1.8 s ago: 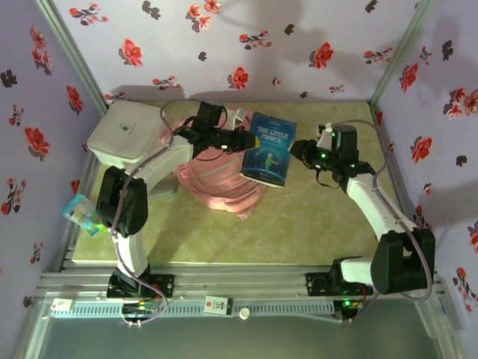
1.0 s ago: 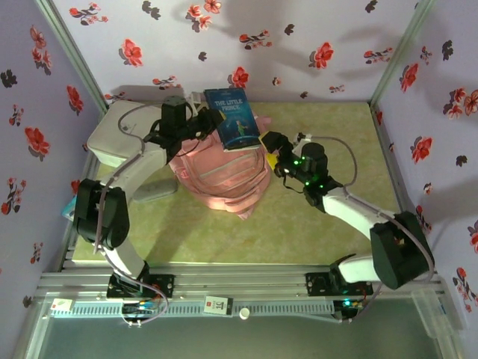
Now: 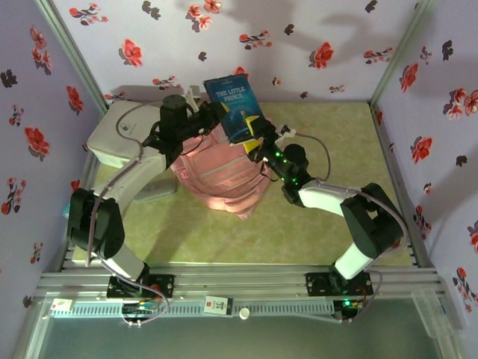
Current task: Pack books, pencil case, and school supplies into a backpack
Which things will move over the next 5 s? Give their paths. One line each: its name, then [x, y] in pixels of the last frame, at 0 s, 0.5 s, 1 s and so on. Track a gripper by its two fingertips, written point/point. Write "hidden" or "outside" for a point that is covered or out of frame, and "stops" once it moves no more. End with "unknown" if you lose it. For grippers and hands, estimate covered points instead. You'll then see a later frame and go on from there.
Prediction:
blue Little Prince book: [236, 109] [236, 109] [265, 124] [293, 138] [304, 146] [304, 149] [303, 151] [299, 154] [292, 156] [267, 158] [257, 158]
left gripper: [229, 108]/[227, 114] [226, 108]/[225, 114] [221, 129]/[219, 138] [229, 154]/[226, 162] [240, 175]/[235, 180] [239, 183]/[234, 183] [235, 182]/[231, 180] [235, 171]/[232, 170] [238, 154]/[235, 154] [238, 149]/[235, 149] [238, 148]/[235, 148]
right gripper: [246, 119]/[244, 146] [249, 126]/[249, 136] [274, 136]/[275, 143] [296, 149]/[296, 155] [304, 158]/[303, 163] [305, 160]/[303, 165] [304, 162]/[303, 167] [302, 165]/[302, 170] [298, 166]/[298, 171] [277, 164]/[277, 169] [266, 164]/[267, 169]

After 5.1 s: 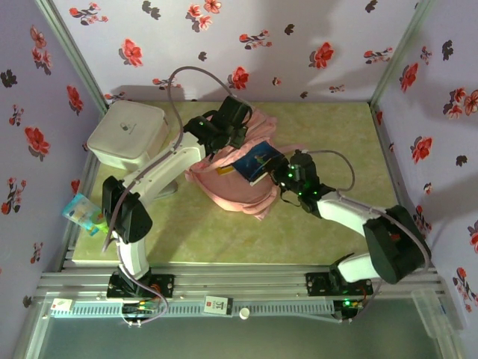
blue Little Prince book: [256, 159] [242, 155] [233, 155] [233, 155] hidden hidden hidden hidden hidden hidden hidden
pink backpack: [228, 159] [228, 159] [228, 159] [228, 159] [231, 158] [232, 158] [232, 158] [238, 151] [246, 145] [253, 143] [254, 142]
left gripper: [238, 148]/[235, 148] [238, 147]/[235, 148] [238, 144]/[235, 146] [237, 142]/[234, 146] [222, 145]/[219, 153] [199, 158]/[196, 166] [191, 165]/[188, 170] [200, 165]/[198, 169] [213, 164]/[210, 167] [224, 167]/[222, 169] [228, 166]/[226, 169]
right gripper: [264, 165]/[265, 169] [253, 158]/[253, 163] [247, 156]/[248, 162] [260, 156]/[262, 164] [280, 162]/[284, 171] [269, 171]/[273, 178] [262, 177]/[266, 182] [273, 163]/[276, 168] [287, 148]/[290, 152] [288, 152]/[291, 160] [242, 182]/[244, 191]

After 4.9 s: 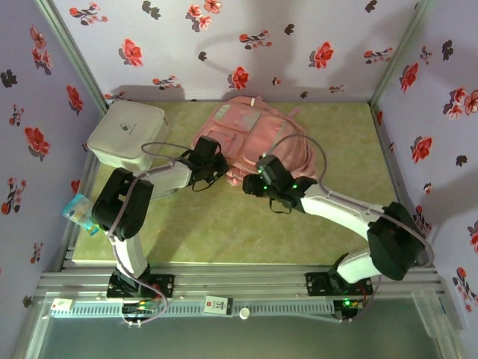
pink backpack: [254, 142] [256, 141] [258, 140] [258, 139] [259, 139] [259, 139] stops
left gripper: [228, 167]/[226, 169] [230, 165]/[228, 168] [232, 164]/[229, 166] [232, 163]/[230, 166] [233, 163]/[231, 165] [234, 162]/[232, 165] [236, 161]/[234, 163] stops
right gripper: [243, 182]/[246, 191] [235, 184]/[238, 193] [233, 177]/[236, 185] [236, 177]/[238, 183] [244, 181]/[246, 186] [248, 182]/[251, 189] [242, 178]/[245, 186] [239, 175]/[242, 182] [238, 175]/[241, 180] [239, 176]/[240, 179] [259, 181]/[260, 184]

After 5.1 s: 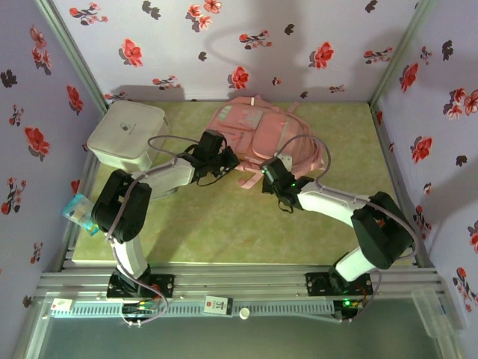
pink backpack: [263, 138] [263, 138] [263, 138] [262, 138] [253, 140] [243, 142] stops
left gripper: [239, 162]/[237, 164] [238, 161]/[236, 163] [237, 161]/[235, 163] [237, 161]/[235, 163] [227, 160]/[225, 164] [218, 159]/[215, 165] [218, 162]/[215, 167] [220, 166]/[218, 170] stops
right gripper: [264, 182]/[265, 185] [262, 181]/[264, 184] [269, 181]/[271, 184] [276, 180]/[278, 183] [257, 180]/[259, 183] [238, 180]/[240, 183] [239, 181]/[241, 184] [246, 183]/[247, 186] [253, 182]/[254, 185] [261, 181]/[262, 184] [269, 179]/[270, 182]

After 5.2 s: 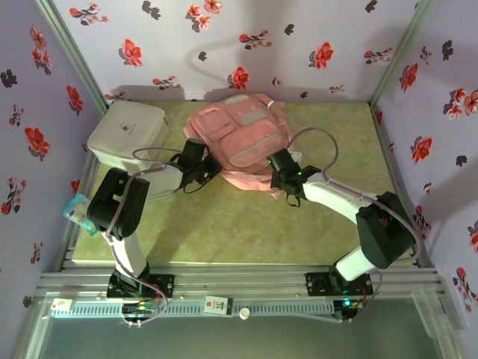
left gripper: [221, 168]/[219, 171] [211, 157]/[209, 164] [216, 158]/[214, 166] [225, 165]/[223, 172] [229, 172]/[226, 176] [222, 169]/[220, 174] [218, 164]/[215, 172] [223, 166]/[220, 174] [226, 167]/[223, 174] stops
right gripper: [272, 179]/[273, 182] [260, 181]/[261, 184] [261, 170]/[263, 176] [270, 166]/[272, 172] [273, 172]/[275, 177] [267, 175]/[269, 180] [259, 166]/[260, 174] [251, 172]/[251, 181] [248, 172]/[249, 182] stops

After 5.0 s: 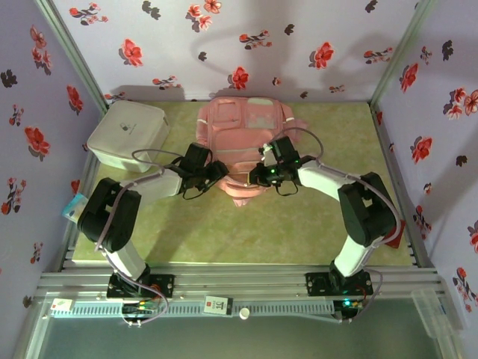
pink backpack: [245, 145] [246, 146] [246, 146] [246, 146] [244, 146] [243, 146] [243, 146] [244, 149] [245, 153] stops
left gripper: [228, 168]/[225, 175] [227, 174]/[225, 177] [227, 175]/[225, 178] [232, 169]/[230, 174] [248, 165]/[245, 173] [260, 175]/[255, 182] [257, 178]/[252, 183] [250, 183]/[247, 186] [244, 188]/[241, 191] [245, 188]/[240, 193] [249, 186]/[243, 193]
right gripper: [249, 174]/[249, 184] [252, 179]/[252, 183] [268, 180]/[270, 183] [271, 176]/[272, 179] [266, 174]/[267, 177] [265, 175]/[266, 178] [269, 174]/[270, 177] [278, 171]/[279, 174] [285, 167]/[286, 170] [289, 161]/[291, 165] [294, 156]/[295, 162]

